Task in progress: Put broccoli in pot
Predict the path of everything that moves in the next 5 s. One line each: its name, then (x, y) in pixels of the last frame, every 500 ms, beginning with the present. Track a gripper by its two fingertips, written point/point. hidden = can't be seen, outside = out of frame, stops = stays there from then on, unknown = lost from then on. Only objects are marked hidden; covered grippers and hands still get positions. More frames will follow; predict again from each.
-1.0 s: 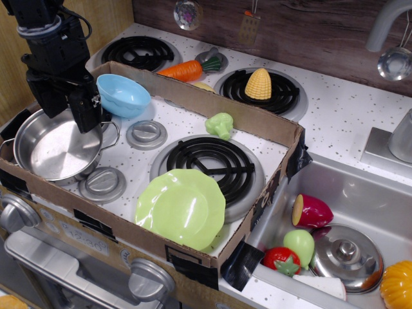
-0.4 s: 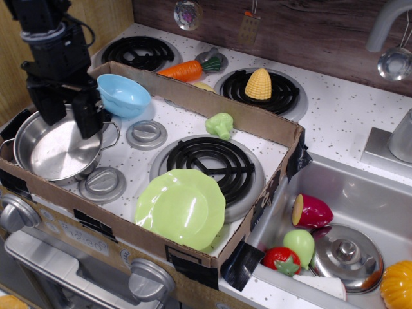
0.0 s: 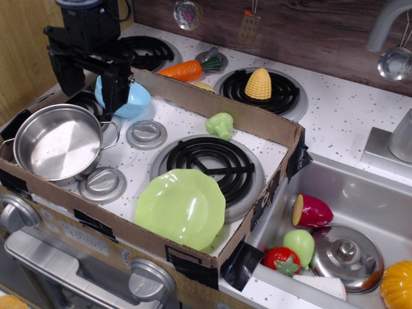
green toy broccoli: (220, 126) (220, 126) (220, 126) (220, 126) (220, 126) (225, 126) (234, 129) (208, 132) (180, 111) (129, 112) (79, 113)
black robot gripper: (70, 95)/(111, 113) (118, 81)/(161, 98) (167, 105)/(204, 119) (184, 120)/(222, 134) (188, 111)/(227, 126) (205, 125)/(242, 138) (218, 135)/(249, 145) (193, 135)/(222, 147) (163, 115)/(194, 129) (113, 117)/(144, 130) (62, 118)/(95, 131)

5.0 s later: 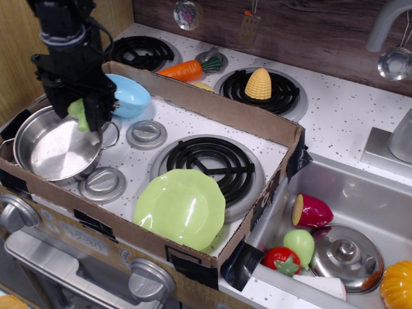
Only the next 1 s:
green toy broccoli: (79, 113) (66, 135) (51, 165)
black robot gripper: (62, 118)/(95, 131) (52, 117)/(87, 131) (42, 107)/(81, 124)

